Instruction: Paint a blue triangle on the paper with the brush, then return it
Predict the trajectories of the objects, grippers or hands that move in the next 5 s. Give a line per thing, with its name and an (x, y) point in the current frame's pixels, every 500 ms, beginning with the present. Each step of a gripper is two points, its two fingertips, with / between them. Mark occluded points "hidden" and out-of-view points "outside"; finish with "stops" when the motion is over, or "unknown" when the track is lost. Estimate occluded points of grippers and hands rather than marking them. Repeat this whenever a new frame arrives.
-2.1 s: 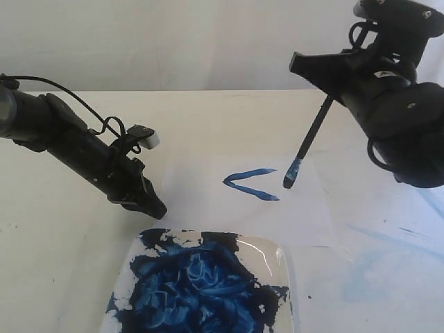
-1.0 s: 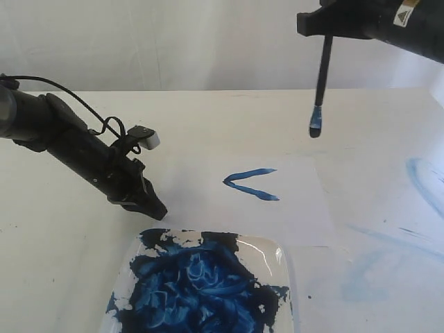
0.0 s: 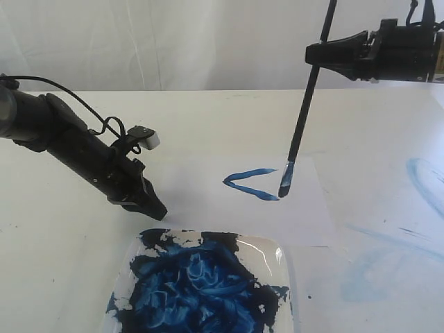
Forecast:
black paintbrush: (309, 96) (298, 97) (300, 86) (300, 83) (303, 76) (298, 97) (297, 103) (295, 104) (297, 97) (299, 88) (299, 82)
right gripper: (307, 53)/(309, 57) (297, 56)/(299, 60) (300, 45)/(303, 49) (299, 44)/(303, 46) (301, 37)/(306, 40) (297, 53)/(302, 56) (296, 60)/(300, 62) (295, 61)/(300, 63) (295, 58)/(300, 59) (296, 54)/(301, 54) (296, 51)/(302, 50)

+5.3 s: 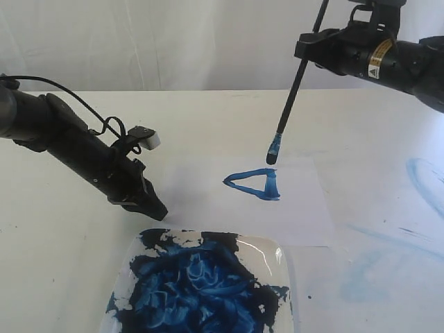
black paintbrush: (299, 78) (296, 91) (297, 103) (296, 101) (295, 103) (295, 103) (297, 96) (301, 88) (304, 79) (338, 58) (360, 61)
left gripper: (161, 220)/(167, 212) (161, 220)/(167, 212) (162, 219)/(168, 211) (162, 219)/(168, 210) (162, 219)/(169, 210) (162, 219)/(169, 210) (162, 219)/(169, 210) (162, 219)/(169, 210) (162, 219)/(169, 210) (153, 171)/(159, 162) (82, 105)/(89, 92)
right gripper: (296, 49)/(302, 48) (293, 49)/(298, 51) (296, 60)/(300, 61) (296, 56)/(300, 58) (295, 58)/(300, 60) (295, 59)/(300, 60) (296, 55)/(302, 56) (298, 51)/(304, 51) (300, 46)/(306, 46) (334, 10)/(340, 12) (388, 0)/(394, 0)

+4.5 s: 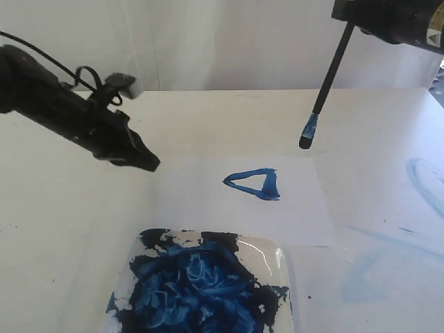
black paintbrush: (338, 58) (360, 61) (320, 90) (281, 119) (241, 148) (228, 197) (216, 246) (216, 259) (216, 259) (219, 262) (221, 262)
left gripper: (153, 171)/(159, 162) (82, 105)/(89, 92) outside outside outside outside outside outside outside outside outside
right gripper: (334, 10)/(340, 12) (388, 0)/(394, 0) (350, 28)/(355, 31) (312, 56)/(316, 62) (273, 84)/(277, 92) (261, 131)/(265, 140) (248, 179)/(253, 188) (245, 198)/(250, 207) (251, 197)/(255, 206) (255, 200)/(259, 209) (256, 199)/(262, 207)

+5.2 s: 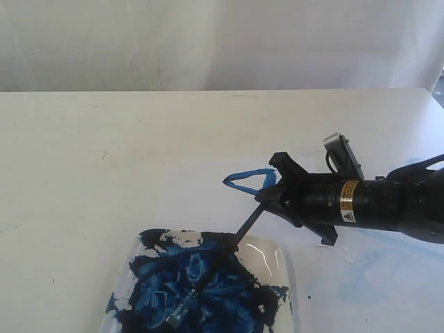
right gripper: (256, 196)/(262, 204) (255, 198)/(261, 206) (256, 204)/(261, 212) (258, 188)/(271, 206) (300, 141)/(315, 166) (357, 104)/(367, 136) (395, 55)/(409, 124) outside outside outside outside

